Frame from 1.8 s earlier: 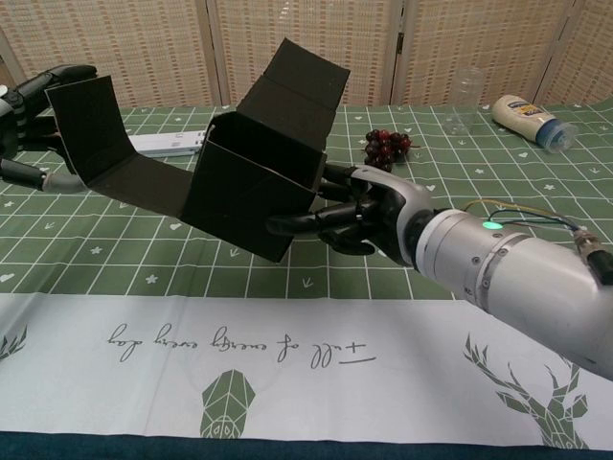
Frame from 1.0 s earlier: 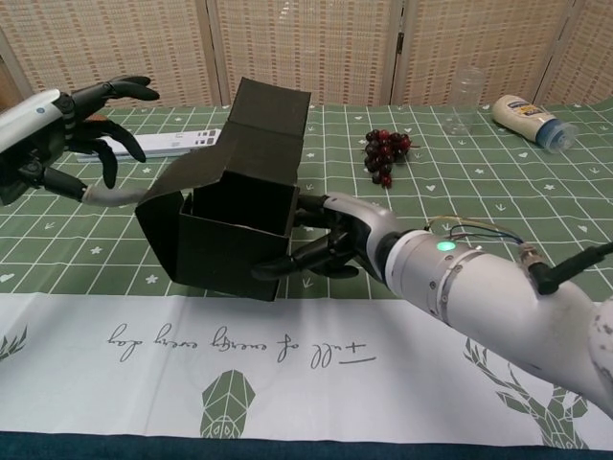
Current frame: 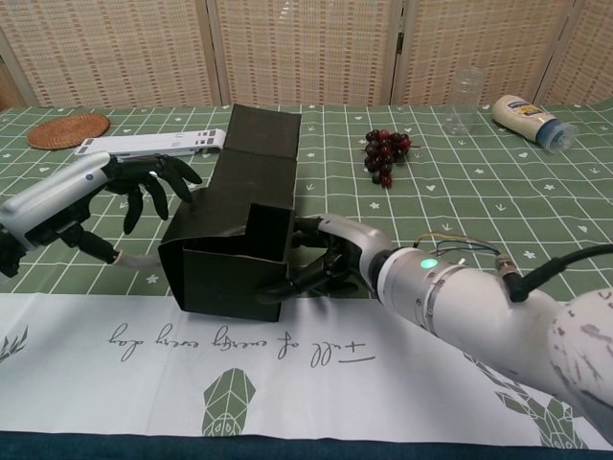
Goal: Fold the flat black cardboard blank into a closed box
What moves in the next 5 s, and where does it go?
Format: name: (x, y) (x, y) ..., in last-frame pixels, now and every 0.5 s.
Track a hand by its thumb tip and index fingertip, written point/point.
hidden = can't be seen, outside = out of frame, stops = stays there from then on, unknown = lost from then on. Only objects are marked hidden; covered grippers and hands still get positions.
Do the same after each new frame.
black cardboard box: (237, 220) (236, 223) (237, 227) (240, 233) (244, 238) (250, 238) (259, 236) (265, 226) (260, 212) (258, 205) (259, 204)
left robot hand: (166, 260)/(200, 181) (171, 269)/(207, 193) (178, 282)/(214, 208) (183, 294)/(214, 225) (183, 305)/(211, 232) (184, 313)/(214, 233) (193, 306)/(218, 231) (178, 284)/(193, 239) (141, 234)/(157, 150) (112, 196)/(125, 93) (115, 213)/(124, 122)
right robot hand: (257, 296)/(282, 225) (262, 300)/(279, 222) (271, 306)/(280, 220) (283, 314)/(283, 221) (291, 319)/(286, 221) (299, 323)/(292, 221) (308, 326)/(299, 222) (307, 310)/(308, 212) (295, 285)/(303, 196) (295, 251)/(303, 167) (329, 179)/(332, 90)

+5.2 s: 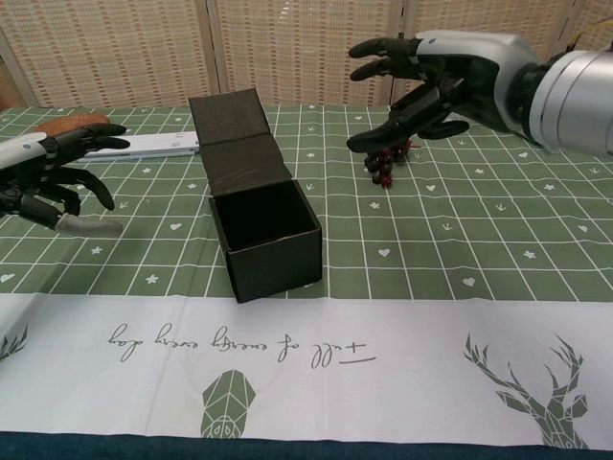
black cardboard box: (259, 203) (259, 204) (251, 203) (246, 202) (244, 202) (245, 203) (249, 202) (240, 182) (255, 177) (281, 189) (256, 216)
left robot hand: (123, 229)/(129, 144) (127, 237)/(129, 150) (119, 246)/(122, 162) (144, 257)/(150, 179) (175, 267)/(181, 194) (202, 270)/(207, 195) (217, 262)/(215, 188) (209, 241)/(204, 175) (200, 240)/(211, 159) (222, 276)/(242, 184) (212, 270)/(221, 191)
right robot hand: (348, 144)/(350, 52) (352, 225)/(346, 132) (294, 255)/(287, 158) (304, 177)/(304, 73) (330, 138)/(334, 33) (352, 136)/(357, 33) (362, 142)/(367, 41) (376, 145)/(385, 66) (342, 178)/(361, 110) (315, 157)/(308, 92) (268, 137)/(252, 73)

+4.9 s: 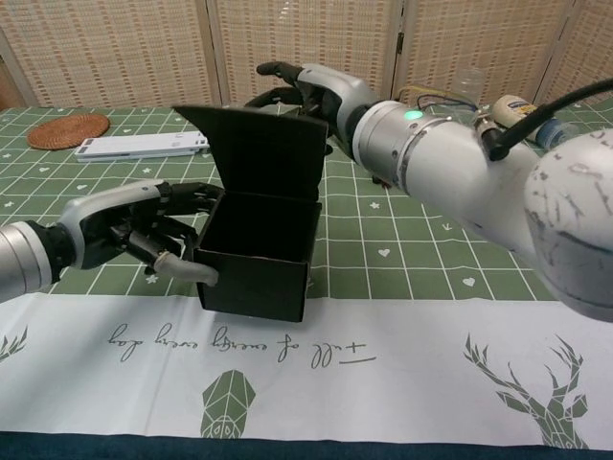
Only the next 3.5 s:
black cardboard box: (262, 216) (235, 218) (217, 226) (217, 232) (217, 234) (220, 227) (223, 217) (226, 215)
left robot hand: (216, 278)/(228, 195) (196, 237)/(193, 172) (178, 244)/(188, 172) (144, 236)/(145, 164) (99, 210)/(90, 137) (67, 196)/(56, 117) (54, 191)/(42, 111) (41, 182)/(26, 96)
right robot hand: (280, 127)/(258, 69) (219, 173)/(231, 90) (224, 214)/(208, 124) (233, 233)/(202, 144) (242, 243)/(199, 163) (245, 237)/(208, 176) (245, 225)/(216, 178) (271, 220)/(237, 169)

